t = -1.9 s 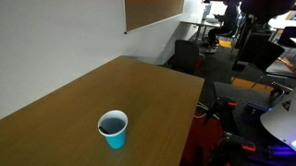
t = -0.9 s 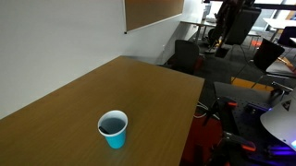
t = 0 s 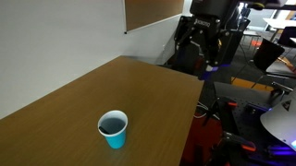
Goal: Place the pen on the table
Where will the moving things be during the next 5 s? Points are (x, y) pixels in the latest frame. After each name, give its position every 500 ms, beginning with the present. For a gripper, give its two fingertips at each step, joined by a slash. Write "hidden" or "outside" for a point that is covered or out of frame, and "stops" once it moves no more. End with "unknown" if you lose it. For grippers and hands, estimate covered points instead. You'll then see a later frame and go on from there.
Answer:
gripper: (178, 60)/(200, 78) (161, 79)/(184, 98) (152, 89)/(175, 108) (150, 90)/(173, 109) (128, 94)/(148, 114) (115, 98)/(133, 117) (108, 107)/(125, 126) (100, 115)/(115, 133) (93, 119)/(105, 135) (93, 123)/(101, 135) (94, 122)/(102, 133)

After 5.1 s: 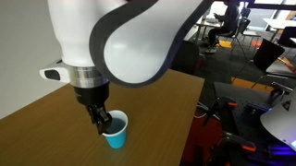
dark pen: (110, 135) (110, 135) (110, 135) (104, 125) (99, 115) (96, 98) (107, 63) (130, 47) (148, 51) (156, 56) (156, 62)
gripper: (95, 122)/(101, 132) (97, 122)/(102, 130) (99, 125)/(100, 127) (105, 125)/(106, 127) (93, 113)/(95, 115) (84, 84)/(85, 87) (98, 40)/(99, 42) (127, 29)/(127, 31) (145, 36)/(145, 37) (154, 43)/(154, 44) (156, 47)/(155, 48)

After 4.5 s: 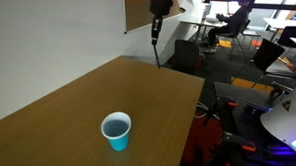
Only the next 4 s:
dark pen: (156, 56) (156, 62) (155, 68) (155, 73) (156, 78) (149, 84) (149, 82) stops
gripper: (154, 43)/(153, 44) (156, 47)/(156, 48) (151, 54)/(150, 55) (150, 63)/(150, 64) (152, 67)/(152, 67) (152, 68)/(151, 70) (148, 62)/(144, 67) (145, 56)/(141, 61) (145, 57)/(141, 62)

